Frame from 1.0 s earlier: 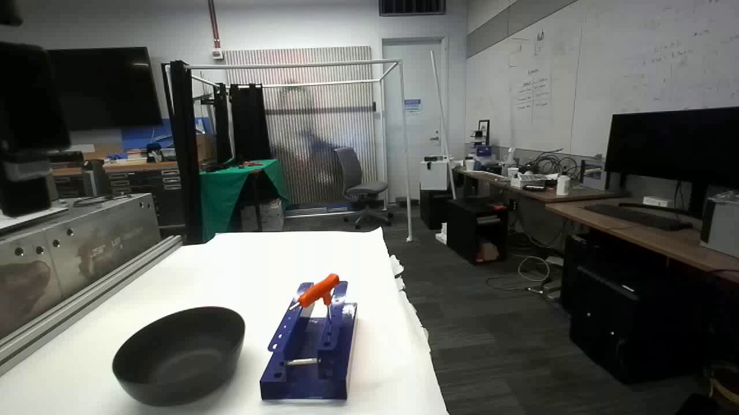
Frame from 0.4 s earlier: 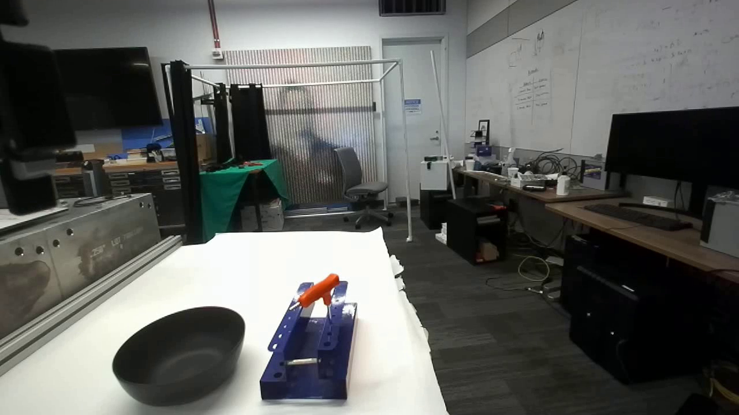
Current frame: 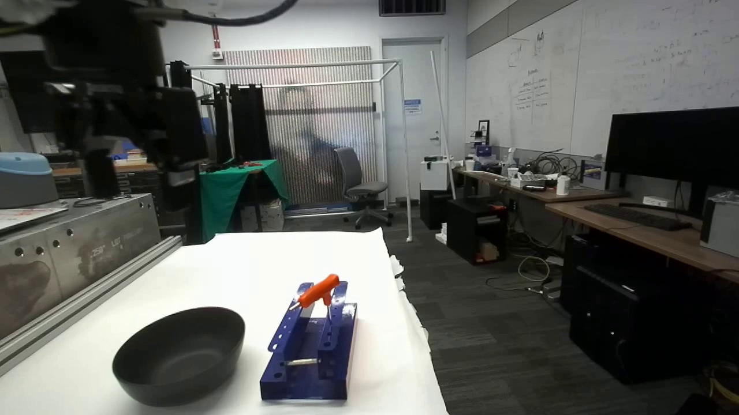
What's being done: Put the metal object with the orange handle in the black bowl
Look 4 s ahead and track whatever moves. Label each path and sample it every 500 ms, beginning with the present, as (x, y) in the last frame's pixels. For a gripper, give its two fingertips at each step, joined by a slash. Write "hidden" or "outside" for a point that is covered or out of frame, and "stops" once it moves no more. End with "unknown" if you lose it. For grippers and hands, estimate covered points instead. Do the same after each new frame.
orange-handled hex key: (323, 305) (323, 305) (323, 305) (323, 305) (324, 306) (305, 277) (252, 201) (212, 204) (198, 279)
gripper: (175, 209)/(109, 197) (293, 218)/(241, 211) (336, 255)/(288, 246) (363, 295)/(316, 282) (347, 315)/(325, 308) (330, 290)/(321, 288) (270, 202)/(260, 199) (222, 206)/(214, 199) (209, 293)/(202, 285)

